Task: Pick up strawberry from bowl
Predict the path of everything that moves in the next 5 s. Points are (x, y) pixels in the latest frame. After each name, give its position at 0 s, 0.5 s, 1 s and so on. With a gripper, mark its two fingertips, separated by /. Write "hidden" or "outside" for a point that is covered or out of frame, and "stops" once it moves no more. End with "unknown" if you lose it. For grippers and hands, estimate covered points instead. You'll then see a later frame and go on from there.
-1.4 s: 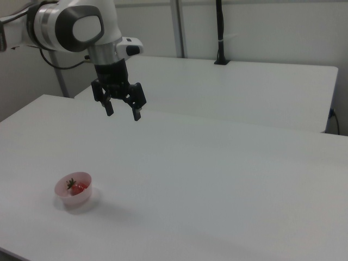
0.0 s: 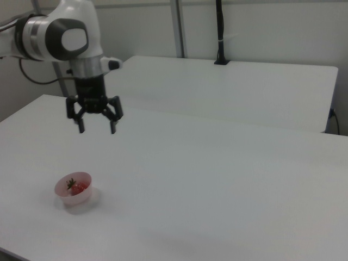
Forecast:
red strawberry: (77, 188) (77, 188) (78, 188) (78, 188) (79, 187) (80, 185) (77, 186) (82, 182) (101, 170) (120, 159) (137, 158)
gripper: (111, 133)/(82, 133) (86, 157)/(57, 158) (85, 176)/(58, 177) (86, 183)/(61, 185) (86, 186)/(62, 188) (85, 190)/(64, 192) (81, 192)/(69, 193) (81, 190)/(70, 192) (87, 168)/(75, 169) (111, 151)/(100, 151) (151, 169)/(140, 169)

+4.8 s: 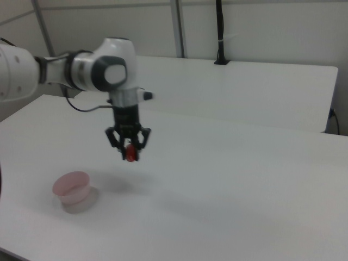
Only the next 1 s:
red strawberry: (130, 152) (145, 167) (156, 179)
gripper: (136, 160)/(125, 159) (160, 182)/(148, 182) (171, 172)/(146, 171)

